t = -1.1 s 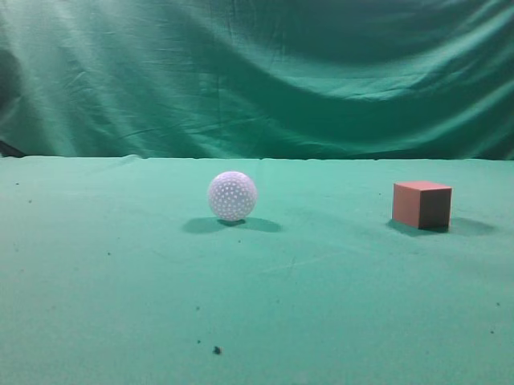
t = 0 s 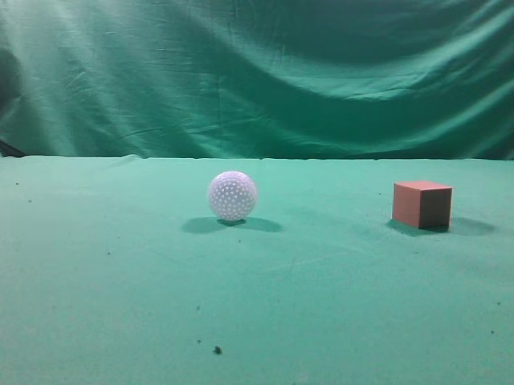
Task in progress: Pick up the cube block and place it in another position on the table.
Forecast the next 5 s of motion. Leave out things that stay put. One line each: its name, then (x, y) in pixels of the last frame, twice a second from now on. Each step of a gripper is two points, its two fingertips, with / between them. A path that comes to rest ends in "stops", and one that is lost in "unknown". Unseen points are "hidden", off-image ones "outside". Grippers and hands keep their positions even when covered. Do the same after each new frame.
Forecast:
red cube block: (422, 205) (422, 205) (422, 205) (422, 205) (422, 205) (420, 180) (395, 121) (387, 168) (384, 176) stops
black robot gripper: outside outside outside (441, 93)/(496, 98) (395, 180)/(465, 175) (392, 192)/(434, 186) (372, 128)/(406, 128) (368, 156)/(398, 158) (367, 120)/(402, 123) outside outside

